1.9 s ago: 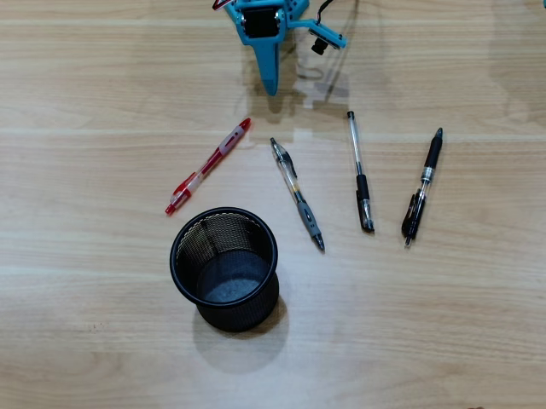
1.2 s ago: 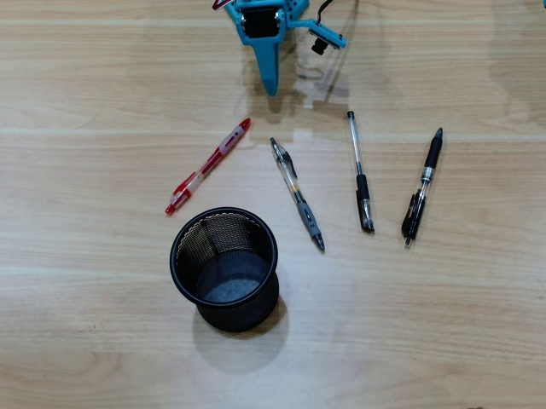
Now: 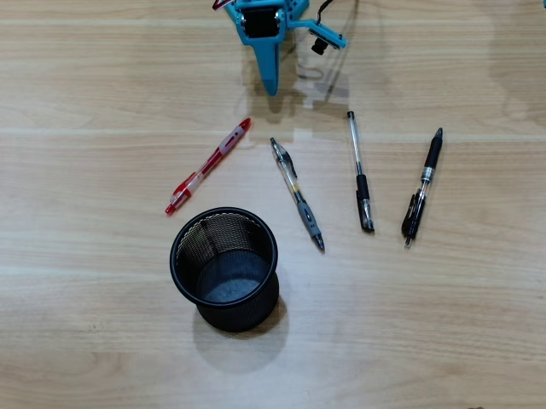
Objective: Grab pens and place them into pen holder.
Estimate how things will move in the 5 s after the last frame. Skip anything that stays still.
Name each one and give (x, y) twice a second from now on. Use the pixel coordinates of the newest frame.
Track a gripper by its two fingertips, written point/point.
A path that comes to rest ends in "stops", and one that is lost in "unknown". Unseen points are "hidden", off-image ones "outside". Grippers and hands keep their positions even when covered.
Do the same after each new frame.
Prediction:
blue gripper: (271, 92)/(272, 95) (268, 74)/(269, 76) (255, 69)/(260, 70) (233, 92)/(241, 92) (225, 116)/(235, 118) (216, 136)/(226, 139) (200, 143)/(215, 149) (178, 143)/(212, 153) (182, 158)/(219, 167) (188, 164)/(218, 174) (195, 167)/(210, 173)

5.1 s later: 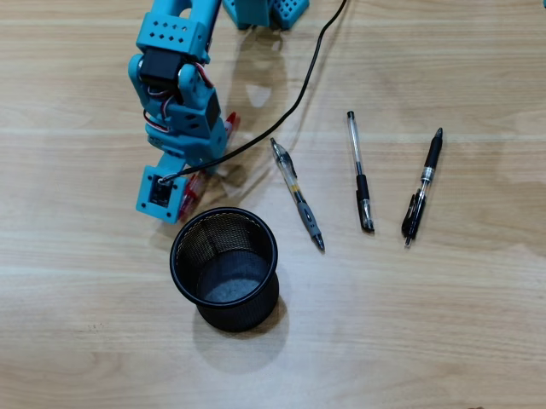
red pen: (206, 167) (181, 158) (164, 118) (180, 107) (194, 104) (195, 136) (198, 199) (202, 236) (231, 278) (242, 274) (242, 274)
blue gripper: (197, 168)/(209, 173) (176, 159)/(188, 164) (159, 117)/(176, 123) (173, 109)/(194, 114) (185, 110)/(209, 115) (186, 152)/(209, 153) (188, 207)/(210, 208) (190, 239)/(213, 244) (184, 222)/(213, 223) (211, 168)/(220, 170) (239, 138)/(248, 140)

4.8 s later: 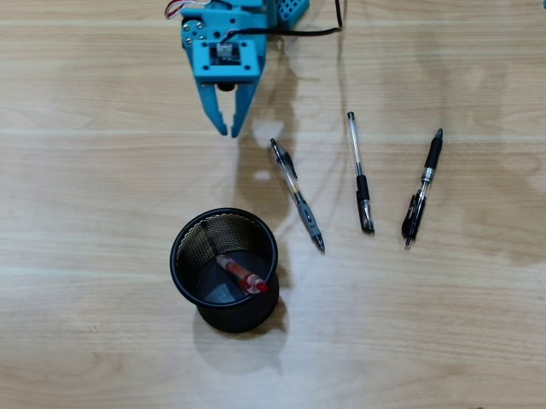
clear pen with gray grip: (298, 194) (298, 194) (298, 194) (298, 194) (298, 194) (298, 194) (298, 194) (300, 193) (303, 190) (261, 138) (256, 145)
blue gripper: (225, 135)/(234, 137) (260, 144)/(269, 144) (285, 153)/(295, 152) (272, 173)/(298, 165) (266, 191)/(304, 179) (276, 198)/(313, 185) (279, 201)/(313, 187) (285, 198)/(310, 187) (292, 191)/(305, 186) (253, 146)/(269, 141) (244, 160)/(264, 158)

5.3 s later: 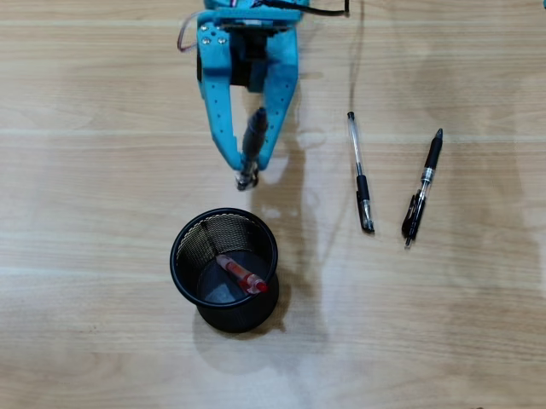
red pen: (242, 274) (242, 274) (236, 277) (217, 285) stops
clear pen with gray grip: (253, 149) (223, 228) (218, 255) (209, 262) stops
blue gripper: (239, 169)/(261, 169) (212, 239)/(235, 240) (209, 262)/(233, 262) (211, 250)/(240, 249) (259, 193)/(271, 194) (293, 178)/(305, 178) (328, 163)/(340, 161) (353, 154)/(368, 149) (342, 166)/(371, 155) (339, 170)/(368, 159) (357, 170)/(368, 164)

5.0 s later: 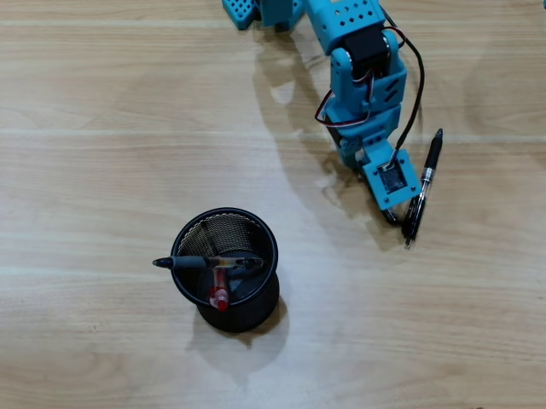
red pen: (219, 285) (219, 285) (219, 285) (219, 285) (219, 285) (219, 285) (218, 284) (211, 284) stops
clear capped pen with black grip: (366, 173) (333, 147) (300, 121) (270, 110) (252, 160) (234, 211) (222, 255) (231, 276) (237, 288) stops
blue gripper: (357, 170)/(368, 164) (322, 151)/(337, 147) (287, 133)/(306, 131) (256, 128)/(278, 128) (242, 176)/(264, 177) (227, 225)/(250, 226) (220, 249)/(243, 251) (244, 177)/(261, 179) (309, 110)/(323, 112) (396, 80)/(410, 79) (427, 93)/(438, 91)

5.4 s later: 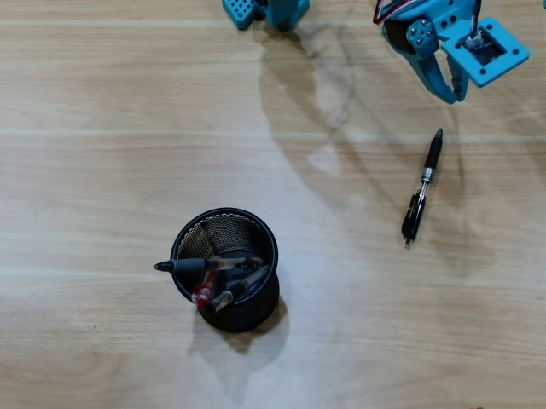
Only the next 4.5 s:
black retractable pen: (423, 187) (423, 187) (423, 187) (423, 187) (423, 187) (423, 187) (425, 187) (431, 187) (421, 172) (382, 116)
blue gripper: (451, 103)/(461, 100) (452, 132)/(463, 129) (426, 166)/(443, 162) (412, 177)/(449, 167) (407, 180)/(444, 171) (402, 183)/(439, 174) (404, 182)/(436, 176) (419, 176)/(436, 174) (411, 161)/(426, 160) (373, 106)/(389, 104)

